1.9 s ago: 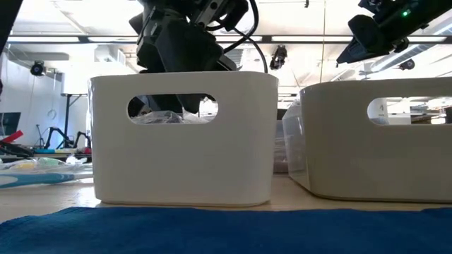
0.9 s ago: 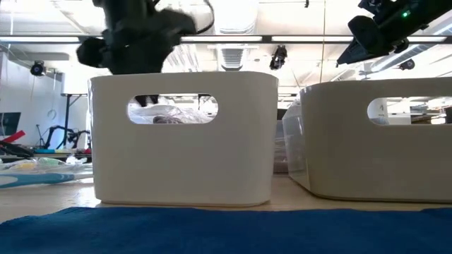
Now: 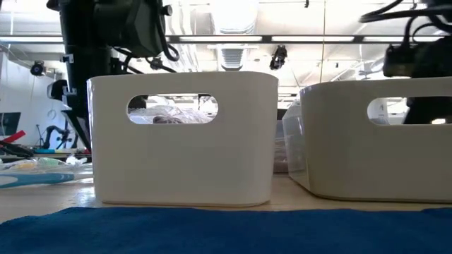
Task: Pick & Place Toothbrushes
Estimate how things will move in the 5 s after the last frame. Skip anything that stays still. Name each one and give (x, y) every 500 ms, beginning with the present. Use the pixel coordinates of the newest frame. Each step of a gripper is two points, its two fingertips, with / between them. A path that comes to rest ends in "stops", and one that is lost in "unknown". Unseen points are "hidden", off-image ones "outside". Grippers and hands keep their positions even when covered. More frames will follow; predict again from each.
white plastic bin: (184, 139) (184, 139) (183, 139) (182, 139) (182, 139) (182, 139) (187, 140) (192, 137) (194, 140) stops
beige plastic bin: (392, 140) (391, 140) (389, 140) (387, 140) (387, 140) (379, 140) (369, 140) (363, 133) (368, 141) stops
robot's left gripper: (97, 152)/(104, 156) (110, 154)/(117, 157) (118, 155)/(126, 157) (117, 155)/(124, 157) (112, 156)/(118, 155) (128, 153)/(135, 150) (141, 148)/(149, 146) (140, 140)/(148, 136) (140, 137)/(148, 133) (90, 139)/(97, 141) (104, 96)/(109, 96)
robot's right gripper: (399, 135)/(399, 135) (418, 156)/(418, 156) (388, 142)/(388, 142) (380, 144)/(380, 144) (435, 148)/(435, 148) (417, 148)/(417, 148) (400, 145)/(400, 145) (392, 120)/(392, 120) (395, 130)/(395, 130) (419, 149)/(419, 149) (420, 124)/(420, 124)

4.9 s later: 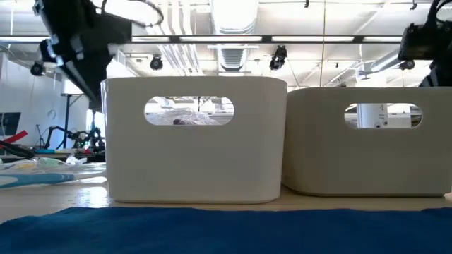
wrapped blue toothbrush: (34, 179) (34, 179) (34, 179) (34, 179) (35, 179) (38, 178) (45, 149) (121, 76) (194, 19) (212, 4) (213, 3)
robot's left gripper: (100, 102)/(106, 102) (108, 79)/(114, 76) (74, 114)/(78, 109) (54, 156)/(58, 156) (64, 164)/(68, 164) (65, 178)/(66, 179) (60, 156)/(60, 157) (147, 66)/(148, 66) outside outside outside
robot's right gripper: (421, 128)/(421, 128) (389, 79)/(389, 79) (384, 71)/(384, 71) (384, 72)/(384, 72) (384, 72)/(384, 72) (384, 72)/(384, 72) (384, 72)/(384, 72) (383, 76)/(383, 77) (350, 34)/(350, 34) outside outside

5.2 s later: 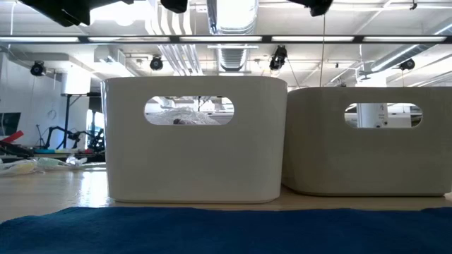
wrapped blue toothbrush: (212, 3) (210, 2) (211, 2) (211, 3) (212, 3) (221, 4) (261, 7) (310, 22) (335, 45) (347, 64) (351, 85)
robot's left gripper: outside outside outside outside outside outside (196, 21)/(193, 14) (194, 21)/(191, 14) (193, 26)/(189, 19) (192, 28)/(188, 22) (191, 32)/(187, 26)
robot's right gripper: outside outside outside outside outside outside outside (310, 22)/(311, 24) (349, 47)/(350, 49) (352, 62)/(353, 64) (352, 87)/(353, 88)

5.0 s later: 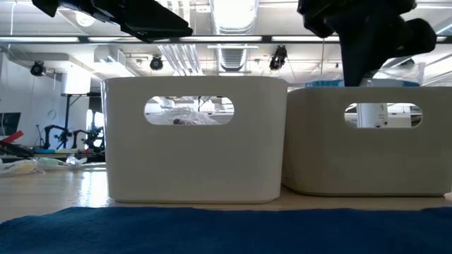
wrapped blue toothbrush: (351, 85) (355, 106) (357, 135) hidden hidden hidden hidden hidden hidden hidden hidden
robot's left gripper: (191, 32)/(187, 26) (191, 32)/(187, 26) (191, 32)/(187, 26) (191, 32)/(187, 26) (191, 32)/(187, 26) (191, 32)/(187, 26) (194, 21)/(191, 14) (184, 43)/(182, 31) (114, 87)/(117, 80) (64, 115)/(69, 114) (27, 129)/(32, 130)
robot's right gripper: (352, 87)/(353, 88) (356, 106)/(358, 106) (361, 132)/(363, 133) (362, 142)/(364, 143) (353, 126)/(366, 131) (350, 40)/(364, 54) (350, 26)/(355, 31) (346, 12)/(347, 14) (342, 15)/(343, 17) (342, 37)/(344, 38) (342, 42)/(345, 43)

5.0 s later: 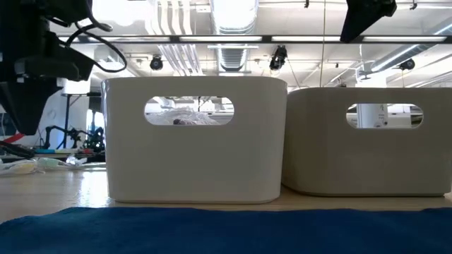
wrapped pink toothbrush: (6, 169) (6, 169) (6, 169) (6, 169) (6, 169) (8, 169) (10, 170) (18, 166) (44, 147) (149, 54) (213, 20)
robot's left gripper: (27, 129)/(32, 130) (18, 135)/(25, 138) (12, 149)/(21, 152) (7, 154)/(16, 158) (3, 164)/(10, 171) (5, 173)/(11, 179) (14, 172)/(19, 175) (22, 172)/(23, 173) (78, 142)/(78, 142) (169, 42)/(170, 42) outside
robot's right gripper: (342, 42)/(345, 43) (342, 42)/(345, 43) (342, 42)/(345, 43) (342, 42)/(344, 43) (342, 42)/(345, 44) (342, 42)/(345, 44) (342, 43)/(345, 44) (343, 43)/(344, 43) (343, 43)/(344, 43) (344, 47)/(346, 48) (330, 80)/(331, 81)

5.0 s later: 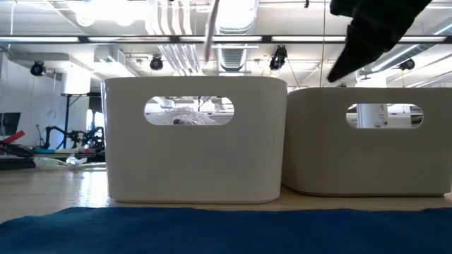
wrapped pink toothbrush: (213, 20) (221, 17) (219, 17) (218, 16) (221, 15) (233, 16) (245, 17) (273, 22) (285, 38) (288, 66) hidden
robot's left gripper: outside outside outside outside outside outside outside (206, 31)/(211, 30) (205, 36)/(210, 35) stops
robot's right gripper: (330, 80)/(331, 81) (290, 29)/(290, 39) (260, 5)/(260, 17) (213, 4)/(219, 15) (206, 16)/(211, 23) (208, 20)/(209, 22) (220, 22)/(221, 24) (268, 27)/(269, 28) (287, 58)/(289, 60) (293, 82)/(295, 84) (295, 86)/(297, 88)

